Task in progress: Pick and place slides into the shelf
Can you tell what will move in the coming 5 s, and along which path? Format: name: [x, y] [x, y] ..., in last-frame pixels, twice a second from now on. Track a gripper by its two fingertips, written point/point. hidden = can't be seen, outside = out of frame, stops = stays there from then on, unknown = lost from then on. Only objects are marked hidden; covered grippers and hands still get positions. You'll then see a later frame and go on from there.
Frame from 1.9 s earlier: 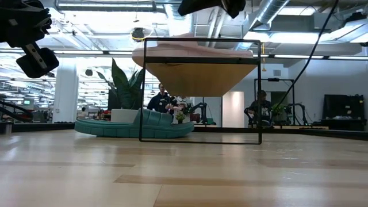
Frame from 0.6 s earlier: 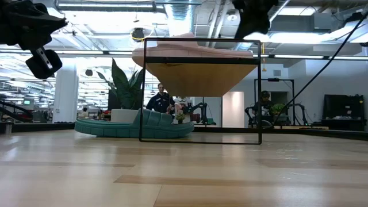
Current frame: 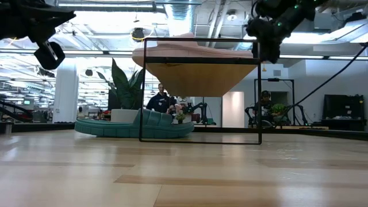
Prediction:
robot's left gripper: [75, 15]/[75, 15] [76, 16]/[76, 16] [76, 19]/[76, 19] [76, 19]/[76, 19] [82, 27]/[82, 27] [76, 19]/[76, 19] [86, 60]/[86, 60] [89, 105]/[89, 104] [88, 107]/[95, 94] [65, 81]/[71, 71] [59, 105]/[68, 95]
robot's right gripper: [245, 67]/[245, 67] [236, 79]/[236, 79] [234, 77]/[234, 77] [242, 76]/[242, 76] [256, 44]/[256, 44] [249, 19]/[249, 19] [260, 12]/[260, 12] [263, 4]/[263, 4] [264, 4]/[264, 4] [266, 7]/[266, 7] [269, 2]/[269, 2]

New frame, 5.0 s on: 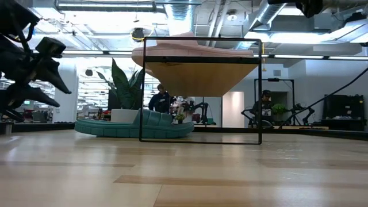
green slide sandal: [135, 125] [135, 125] [135, 125] [134, 124] [134, 124] [134, 125] [131, 124] [129, 124] [122, 120] [114, 116] [109, 112]
robot's left gripper: [59, 105]/[68, 95] [59, 112]/[69, 102] [60, 119]/[71, 110] [73, 124]/[83, 115] [74, 132]/[85, 123] [82, 134]/[93, 125] [88, 135]/[91, 132] [84, 129]/[87, 127] [69, 102]/[71, 100] [64, 97]/[66, 95] [61, 95]/[63, 93]
robot's right gripper: [269, 2]/[269, 2] [270, 1]/[270, 1] [271, 1]/[271, 1] outside outside [273, 0]/[273, 0] [273, 0]/[273, 0] [273, 0]/[273, 0] [277, 7]/[277, 7] stops

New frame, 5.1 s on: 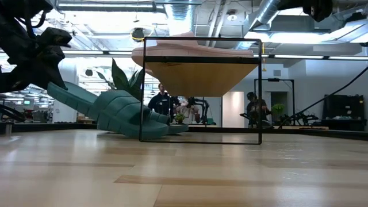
green slide sandal: [109, 112] [103, 107] [98, 99] [91, 84] [84, 57] hidden hidden [164, 1] [185, 14] [198, 29] [198, 41]
robot's left gripper: [61, 93]/[63, 91] [61, 88]/[62, 86] [61, 91]/[62, 90] [52, 58]/[54, 57] [44, 36]/[46, 36] [61, 2]/[63, 1] outside outside [157, 19]/[158, 17] [165, 35]/[166, 33] [165, 42]/[166, 40]

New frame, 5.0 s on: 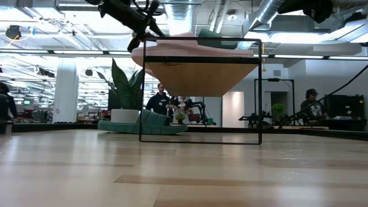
green slide sandal: [198, 41] [196, 52] hidden hidden hidden hidden hidden hidden [199, 73] stops
pink slide sandal: [191, 52] [191, 52] [191, 52] [191, 52] [191, 51] [191, 50] [191, 49] [194, 47] [196, 46] stops
robot's left gripper: [165, 42]/[166, 40] [164, 47]/[165, 45] [162, 50]/[164, 48] [164, 63]/[165, 61] [164, 66]/[165, 64] [162, 68]/[163, 66] [158, 71]/[163, 66] [158, 72]/[164, 67] [158, 76]/[166, 67] stops
robot's right gripper: [279, 12]/[279, 12] [280, 9]/[280, 9] [286, 8]/[286, 8] stops

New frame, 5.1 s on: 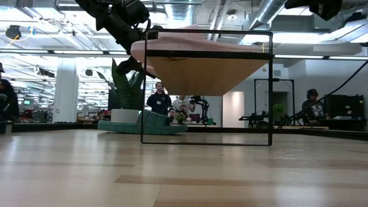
robot's left gripper: [155, 78]/[165, 68] [150, 81]/[160, 72] [146, 53]/[153, 42] [102, 18]/[108, 5] [90, 40]/[94, 25] [79, 60]/[86, 48] [89, 88]/[100, 77] [86, 102]/[98, 92] [94, 110]/[104, 99] [95, 122]/[105, 114] [96, 126]/[106, 118]
robot's right gripper: [286, 7]/[286, 7] [286, 7]/[286, 7] [287, 8]/[287, 8] [286, 2]/[286, 2] [285, 1]/[285, 1] [282, 14]/[282, 14] [287, 19]/[287, 19] [295, 11]/[295, 11] stops

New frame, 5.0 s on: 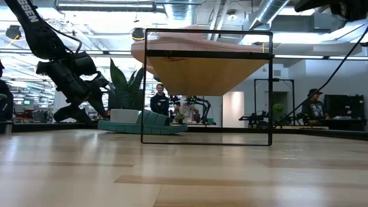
green slide sandal: [143, 124] [148, 124] [147, 124] [146, 124] [145, 124] [129, 118] [114, 113] [103, 98] [98, 75] [96, 47] [95, 29]
robot's left gripper: [96, 126]/[106, 118] [106, 122]/[116, 114] [104, 124]/[114, 116] [110, 131]/[119, 125] [104, 131]/[105, 130] [88, 113]/[89, 113] [77, 99]/[79, 98] [65, 82]/[67, 82] [58, 56]/[60, 55] [50, 34]/[52, 33] [83, 0]/outside
robot's right gripper: [296, 10]/[296, 10] [296, 10]/[296, 10] [296, 10]/[296, 10] [296, 9]/[296, 9] [297, 10]/[297, 10] [297, 12]/[297, 12] [299, 12]/[299, 12] [306, 10]/[306, 10] [309, 8]/[309, 8] stops

